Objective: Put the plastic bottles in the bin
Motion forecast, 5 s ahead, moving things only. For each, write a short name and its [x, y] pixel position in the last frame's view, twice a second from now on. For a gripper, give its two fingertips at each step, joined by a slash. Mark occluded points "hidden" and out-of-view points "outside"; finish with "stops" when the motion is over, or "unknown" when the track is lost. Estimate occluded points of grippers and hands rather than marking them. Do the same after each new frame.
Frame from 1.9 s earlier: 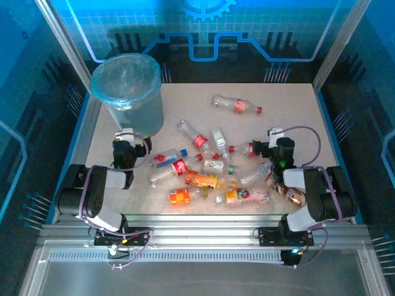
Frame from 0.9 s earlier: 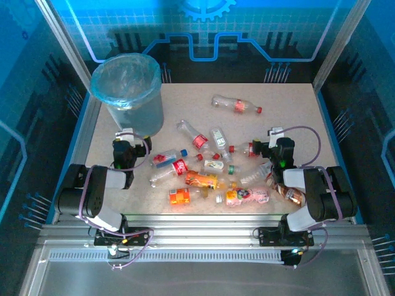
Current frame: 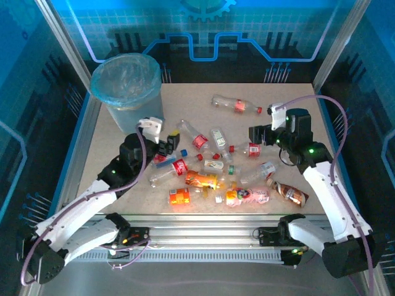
clear cola bottle with bright red label: [174, 170] [174, 170] [174, 170] [174, 170] [174, 170] [175, 171] [174, 170] [173, 164] [172, 144] [144, 90] [128, 57]
robot's left gripper: [157, 124]/[176, 131] [189, 144]/[198, 153] [187, 149]/[196, 156] [193, 149]/[201, 156] [194, 151]/[201, 158] [193, 153]/[200, 160] [195, 154]/[198, 158] [194, 143]/[198, 147] [187, 112]/[193, 115] [133, 51]/[141, 52] [96, 11]/[105, 9]
robot's right gripper: [252, 128]/[271, 124] [249, 147]/[266, 141] [248, 148]/[264, 143] [247, 149]/[263, 144] [248, 149]/[264, 144] [246, 148]/[263, 144] [246, 148]/[263, 144] [244, 149]/[260, 145] [226, 146]/[240, 142] [171, 121]/[186, 112] [151, 120]/[165, 109]

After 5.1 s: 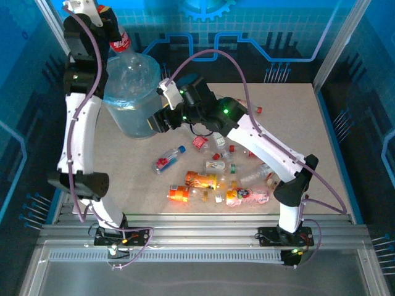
clear cola bottle with bright red label: [125, 52] [135, 74] [130, 97] stops
robot's left gripper: [97, 12]/[105, 10] [116, 43]/[123, 41] [112, 45]/[123, 42] [118, 42]/[131, 40] [172, 53]/[186, 58] [214, 91]/[226, 101] [219, 127]/[229, 135] [212, 128]/[223, 133] [226, 101]/[237, 106] [226, 95]/[239, 101] [227, 94]/[239, 100]
robot's right gripper: [151, 120]/[165, 110] [152, 123]/[167, 112] [154, 128]/[169, 116] [161, 130]/[176, 118] [193, 132]/[209, 123] [239, 138]/[256, 135] [244, 155]/[260, 154] [249, 138]/[264, 142] [253, 105]/[262, 114] [254, 106]/[260, 117] [258, 101]/[262, 113]

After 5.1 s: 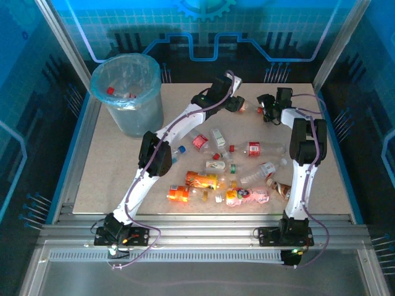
clear bottle with faded red label: [237, 105] [237, 104] [236, 103] [223, 94] [201, 79] [175, 69] [135, 76] [132, 97] hidden hidden [132, 98]
robot's left gripper: [227, 94]/[239, 100] [226, 94]/[239, 101] [224, 99]/[236, 105] [221, 94]/[234, 100] [190, 62]/[206, 68] [103, 62]/[121, 61] [92, 73]/[111, 71] [92, 73]/[111, 71] [98, 75]/[115, 72] [154, 81]/[171, 85] [190, 109]/[201, 125]
robot's right gripper: [258, 101]/[262, 113] [257, 99]/[258, 110] [256, 99]/[257, 107] [255, 99]/[256, 104] [243, 53]/[247, 56] [186, 37]/[194, 36] [141, 50]/[149, 46] [135, 71]/[150, 63] [136, 66]/[151, 57] [182, 78]/[200, 70] [240, 110]/[257, 109]

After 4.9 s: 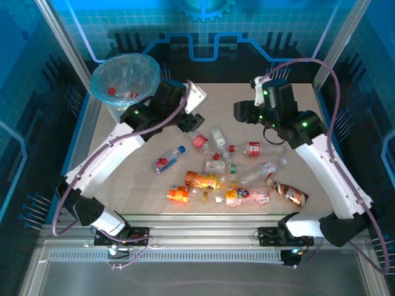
clear cola bottle with red cap: [197, 139] [197, 139] [197, 139] [197, 139] [195, 139] [190, 142] [187, 138] [182, 119] [167, 95] [150, 71] [124, 67]
robot's left gripper: [187, 103]/[200, 117] [196, 123]/[200, 139] [204, 136]/[203, 149] [213, 141]/[209, 154] [213, 145]/[209, 157] [212, 146]/[209, 156] [212, 142]/[210, 147] [212, 116]/[212, 122] [203, 79]/[207, 86] [149, 36]/[156, 38] [90, 29]/[97, 28]
robot's right gripper: [237, 107]/[254, 105] [239, 135]/[254, 133] [234, 140]/[248, 137] [244, 132]/[258, 130] [243, 133]/[256, 131] [242, 132]/[256, 131] [241, 128]/[254, 126] [234, 121]/[247, 119] [217, 108]/[231, 103] [178, 88]/[192, 78] [138, 90]/[150, 80]

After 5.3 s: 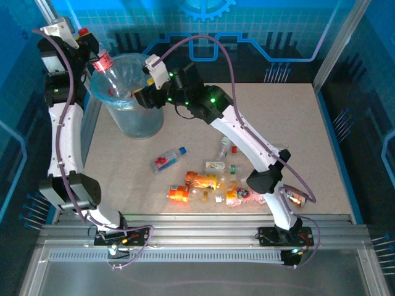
clear cola bottle with red cap: [107, 68] [126, 83] [133, 92] stops
robot's left gripper: [83, 37]/[90, 35] [115, 53]/[121, 54] [130, 68]/[135, 69] [134, 77]/[139, 79] [131, 73]/[140, 75] [133, 78]/[138, 78] [121, 53]/[133, 55] [189, 93]/[200, 102] [222, 119]/[232, 127] [226, 126]/[238, 133] [225, 128]/[235, 134]
robot's right gripper: [137, 93]/[148, 84] [138, 95]/[149, 86] [139, 94]/[151, 85] [140, 94]/[152, 85] [140, 94]/[152, 86] [141, 97]/[152, 89] [163, 100]/[176, 93] [244, 133]/[260, 133] [256, 144]/[270, 146] [253, 146]/[266, 147] [250, 146]/[264, 148]

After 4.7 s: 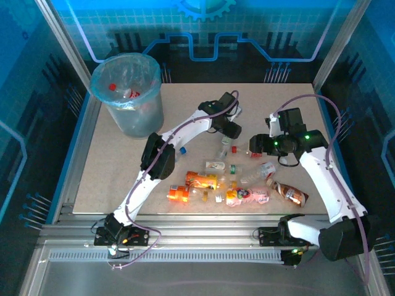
clear bottle with white label: [226, 143] [225, 143] [223, 141] [216, 124] [183, 68] [126, 58] [114, 68] [122, 80] [126, 90] stops
robot's left gripper: [223, 127]/[235, 134] [225, 127]/[234, 132] [223, 130]/[234, 135] [224, 116]/[233, 120] [181, 43]/[195, 46] [103, 34]/[117, 32] [95, 45]/[107, 41] [103, 56]/[118, 52] [103, 56]/[118, 53] [106, 51]/[123, 49] [154, 49]/[173, 57]
robot's right gripper: [252, 146]/[266, 148] [250, 144]/[263, 146] [250, 143]/[263, 145] [248, 138]/[262, 139] [206, 112]/[219, 108] [143, 96]/[156, 89] [139, 109]/[152, 101] [140, 109]/[153, 101] [142, 108]/[155, 101] [144, 110]/[157, 103] [184, 120]/[198, 113]

